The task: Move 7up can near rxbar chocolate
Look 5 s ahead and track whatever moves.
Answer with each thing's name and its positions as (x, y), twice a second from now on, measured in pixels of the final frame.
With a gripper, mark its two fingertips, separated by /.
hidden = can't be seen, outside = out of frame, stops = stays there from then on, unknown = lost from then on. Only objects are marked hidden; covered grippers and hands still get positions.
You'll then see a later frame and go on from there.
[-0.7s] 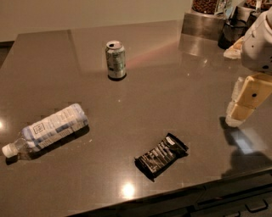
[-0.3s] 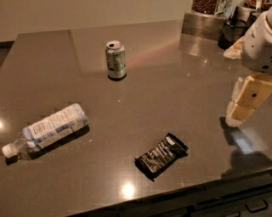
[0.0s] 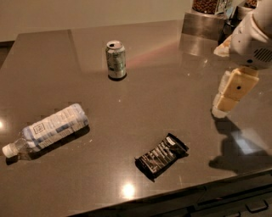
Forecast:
green and silver 7up can: (116, 60) (116, 60) (116, 60) (116, 60) (116, 60) (116, 60) (120, 63) (125, 66) (130, 70) (147, 78) (159, 90)
robot gripper: (217, 114)/(215, 52) (181, 103)/(188, 52) (148, 90)/(161, 48) (122, 79)/(140, 41) (105, 71)/(125, 37) (101, 66)/(120, 35) (104, 66)/(120, 39) (110, 67)/(121, 45) (117, 69)/(123, 51) (134, 80)/(141, 59) (147, 93)/(153, 71)

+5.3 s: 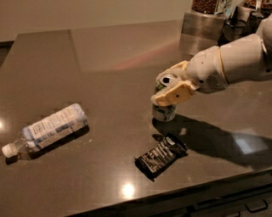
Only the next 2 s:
green and silver 7up can: (165, 98) (167, 103) (169, 108) (171, 110) (173, 111)
robot gripper: (153, 100)/(158, 78) (155, 105)/(160, 83) (157, 110)/(161, 88) (159, 115)/(164, 87) (159, 121)/(169, 79)

